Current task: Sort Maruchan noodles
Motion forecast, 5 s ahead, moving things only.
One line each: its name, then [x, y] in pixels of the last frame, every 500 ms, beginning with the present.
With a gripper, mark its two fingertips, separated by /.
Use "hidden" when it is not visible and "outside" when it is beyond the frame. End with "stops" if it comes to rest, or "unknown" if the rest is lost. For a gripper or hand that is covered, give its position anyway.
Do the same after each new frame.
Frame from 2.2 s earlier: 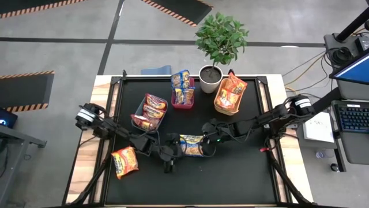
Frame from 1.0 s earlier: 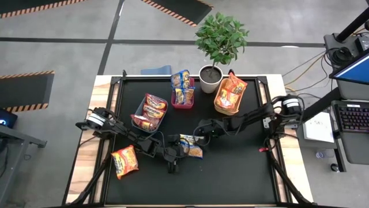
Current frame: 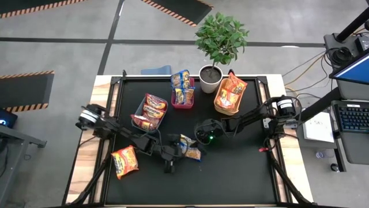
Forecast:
blue noodle packet: [190, 148] [186, 134] [182, 108] [181, 96] [180, 95] [180, 96] [180, 96] [180, 96] [180, 96] stops
left gripper: [183, 153]/[182, 139] [173, 149]/[172, 137] [160, 137]/[159, 134] [152, 131]/[151, 128] [152, 131]/[152, 128] [154, 131]/[153, 129] [155, 131]/[154, 129] [156, 132]/[155, 129] stops
right gripper: [190, 147]/[190, 144] [188, 133]/[188, 131] [184, 108]/[184, 105] [181, 96]/[181, 93] [180, 96]/[180, 93] [180, 97]/[180, 94] [180, 98]/[180, 95] [179, 97]/[179, 94] [178, 99]/[178, 95] [179, 99]/[179, 93] [183, 100]/[183, 94]

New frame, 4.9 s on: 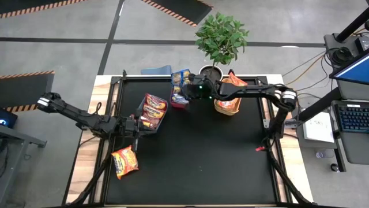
orange noodle packet: [125, 162] [125, 162] [125, 162] [125, 162] [125, 162] [125, 161] [129, 159] [165, 155] [179, 146] [180, 144] [180, 140]
left gripper: [156, 132]/[156, 129] [160, 142]/[160, 138] [138, 165]/[149, 149] [124, 172]/[142, 154] [120, 169]/[139, 154] [121, 165]/[133, 156] [127, 161]/[134, 155] [164, 158]/[167, 154] [178, 148]/[180, 144] [178, 146]/[180, 142] [177, 143]/[180, 139]
right gripper: [182, 97]/[182, 91] [189, 112]/[189, 108] [192, 116]/[192, 113] [192, 116]/[192, 113] [193, 115]/[193, 112] [193, 114]/[193, 112] [193, 114]/[193, 112] [195, 116]/[195, 114] [202, 119]/[202, 116] [204, 123]/[204, 120] [206, 124]/[206, 121]

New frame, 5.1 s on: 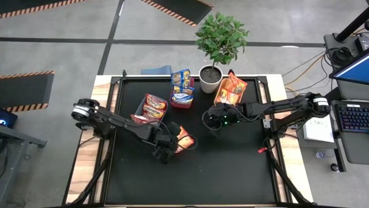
orange noodle packet: [180, 139] [180, 139] [180, 140] [179, 140] [178, 140] [178, 140] [183, 140] [187, 139] [191, 139] stops
right gripper: [206, 124]/[206, 121] [206, 124]/[206, 121] [206, 124]/[206, 121] [206, 124]/[206, 121] [206, 124]/[206, 121] [206, 124]/[206, 121] [206, 124]/[206, 121] [206, 124]/[206, 121] [206, 125]/[206, 122] [208, 129]/[206, 123] [212, 140]/[208, 129]

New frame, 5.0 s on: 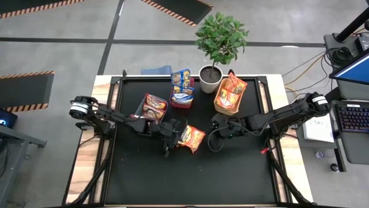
orange noodle packet: [191, 139] [191, 139] [191, 138] [190, 138] [188, 140] [186, 140] [187, 140] [188, 139] [193, 129] [217, 105] [234, 90]
left gripper: [181, 140]/[183, 136] [181, 141]/[183, 137] [182, 141]/[183, 137] [183, 142]/[184, 138] [182, 142]/[183, 138] [181, 143]/[182, 139] [180, 143]/[181, 138] [179, 143]/[180, 137] [176, 136]/[177, 132] stops
right gripper: [212, 140]/[208, 129] [210, 142]/[205, 130] [205, 144]/[201, 132] [199, 145]/[195, 133] [191, 144]/[189, 137] [187, 142]/[186, 139] [188, 141]/[187, 139] [190, 140]/[189, 138] [196, 130]/[195, 127] [219, 107]/[220, 105] [234, 93]/[236, 91]

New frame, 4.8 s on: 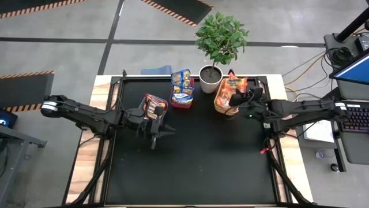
orange noodle packet: [235, 88] [232, 92] [230, 94] [229, 95] [229, 95] stops
left gripper: [175, 133]/[176, 130] [175, 133]/[176, 130] [175, 133]/[176, 130] [175, 133]/[176, 130] [175, 133]/[176, 130] [175, 133]/[176, 130] [175, 133]/[176, 130] [174, 133]/[175, 130] [171, 132]/[172, 129] [152, 126]/[153, 123] [141, 118]/[141, 116]
right gripper: [235, 92]/[237, 91] [232, 95]/[234, 93] [228, 97]/[231, 94] [228, 97]/[230, 95] [227, 98]/[232, 94] [227, 97]/[234, 91] [227, 97]/[234, 90] [226, 96]/[234, 89] [226, 95]/[233, 89] [225, 101]/[228, 97] [226, 109]/[227, 107]

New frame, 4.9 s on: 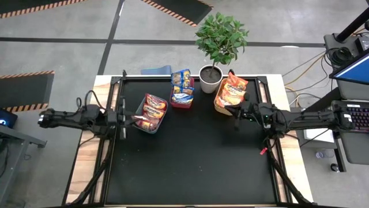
right gripper: [224, 108]/[225, 106] [232, 112]/[232, 110] [236, 117]/[236, 114] [235, 120]/[235, 118] stops

